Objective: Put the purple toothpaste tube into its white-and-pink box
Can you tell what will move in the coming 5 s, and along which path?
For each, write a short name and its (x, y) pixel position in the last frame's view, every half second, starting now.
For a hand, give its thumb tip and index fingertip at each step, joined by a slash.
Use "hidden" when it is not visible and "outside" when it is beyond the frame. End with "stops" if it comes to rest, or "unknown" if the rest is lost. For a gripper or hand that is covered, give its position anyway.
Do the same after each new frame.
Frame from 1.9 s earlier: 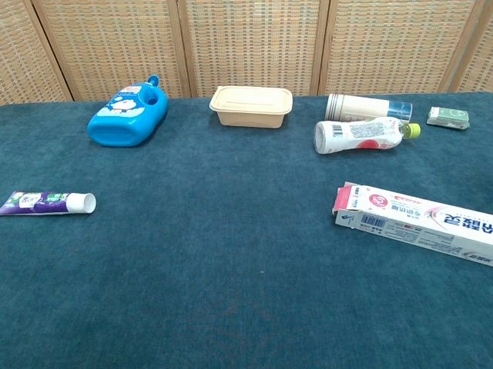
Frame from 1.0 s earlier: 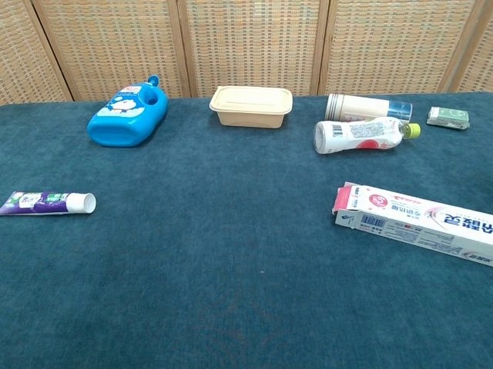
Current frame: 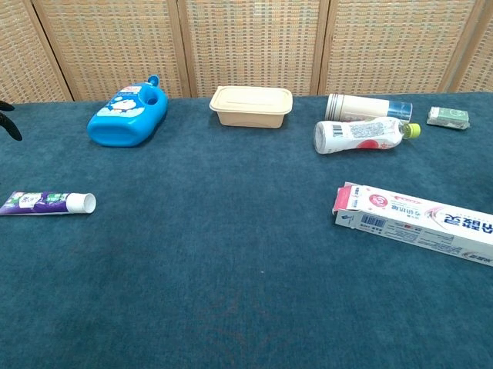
purple toothpaste tube: (48, 204) (48, 204) (48, 204) (48, 204) (48, 204) (46, 204) (46, 194) (51, 181) (51, 176) (66, 164) (64, 155)
left robot hand: (0, 177)/(20, 139) (9, 202)/(28, 166) (17, 216)/(34, 181) (24, 220)/(41, 186) (29, 218)/(41, 189) (30, 217)/(33, 193) (34, 206)/(30, 186) (42, 193)/(34, 173) (44, 187)/(35, 167) (58, 176)/(49, 154) (54, 167)/(47, 143)

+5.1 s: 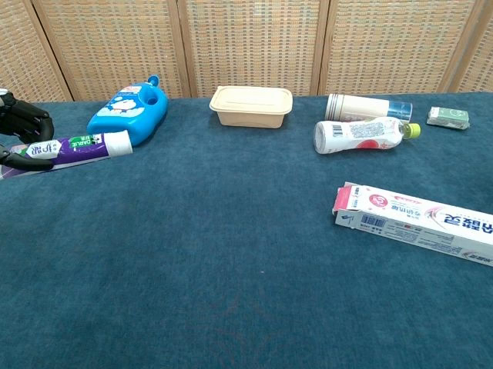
purple toothpaste tube: (63, 153) (54, 167) (51, 165) (49, 149) (51, 146) (47, 145) (45, 146) (45, 146) (44, 144) (44, 140) (49, 133)
white-and-pink toothpaste box: (422, 224) (422, 224) (422, 224) (422, 224) (422, 224) (422, 224) (422, 224) (422, 224) (423, 227) (417, 218) (389, 196)
left robot hand: (52, 165)/(45, 141) (38, 177)/(42, 152) (34, 175)/(39, 149) (32, 159)/(36, 134) (35, 156)/(38, 131) (31, 154)/(33, 129) (29, 155)/(31, 131) (29, 155)/(31, 131) (28, 154)/(30, 130) (28, 149)/(30, 125) (32, 143)/(35, 118)
right robot hand: outside outside outside outside (467, 209)/(435, 125) (434, 229)/(407, 146) (411, 241)/(391, 164) (414, 245)/(397, 173) (415, 246)/(405, 192) (404, 231)/(404, 188) (378, 209)/(381, 162)

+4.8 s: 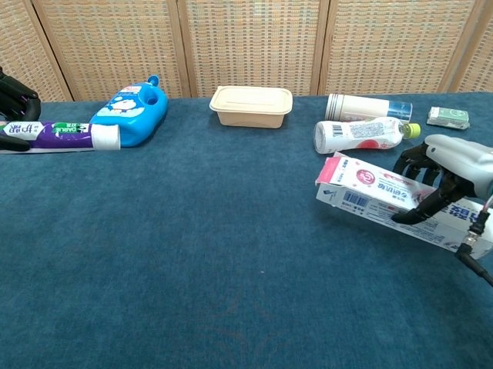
purple toothpaste tube: (46, 136) (53, 128) (78, 123) (104, 105) (110, 109) (129, 122) (145, 118) (163, 126) (158, 134) (166, 133) (175, 132)
white-and-pink toothpaste box: (407, 206) (363, 181) (350, 174) (347, 184) (347, 179) (346, 177) (341, 174) (327, 181) (327, 178) (322, 180) (315, 184)
left robot hand: (29, 146)/(32, 121) (36, 138)/(41, 112) (61, 133)/(67, 105) (86, 114)/(95, 88) (93, 114)/(104, 92) (111, 125)/(121, 104) (130, 121)/(137, 98) (147, 128)/(152, 106) (141, 137)/(146, 114) (150, 136)/(155, 113) (159, 136)/(164, 112)
right robot hand: (393, 218)/(395, 174) (355, 195)/(360, 145) (346, 188)/(349, 138) (340, 198)/(345, 148) (340, 193)/(346, 143) (339, 189)/(345, 140) (335, 188)/(341, 136) (322, 198)/(327, 144) (320, 195)/(326, 143) (316, 199)/(321, 145) (310, 203)/(314, 148)

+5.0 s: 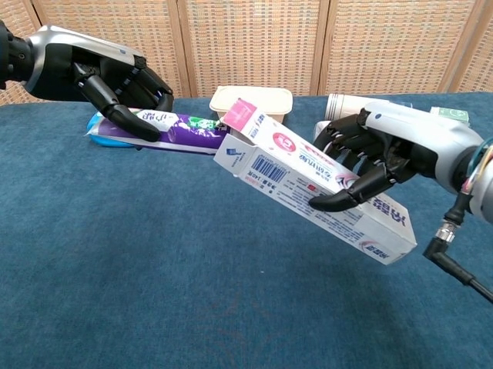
purple toothpaste tube: (175, 132) (182, 124) (187, 123) (196, 113) (222, 113) (246, 106) (305, 84) (390, 129) (423, 195) (411, 241) (407, 251)
white-and-pink toothpaste box: (315, 184) (300, 178) (293, 173) (289, 168) (292, 163) (303, 151) (334, 113) (390, 135) (419, 193) (407, 240) (403, 250)
left robot hand: (159, 136)/(164, 112) (176, 125)/(179, 102) (180, 123)/(181, 99) (188, 111)/(189, 85) (195, 82)/(218, 68) (196, 46)/(233, 35) (176, 12)/(213, 4) (138, 21)/(175, 9) (102, 58)/(140, 38) (59, 99)/(98, 77) (25, 119)/(64, 72)
right robot hand: (310, 203)/(314, 148) (295, 201)/(302, 145) (288, 194)/(296, 139) (285, 189)/(293, 135) (289, 183)/(298, 130) (299, 167)/(310, 118) (330, 125)/(349, 86) (381, 146)/(396, 104) (409, 207)/(410, 157) (413, 247)/(399, 186) (434, 254)/(409, 167)

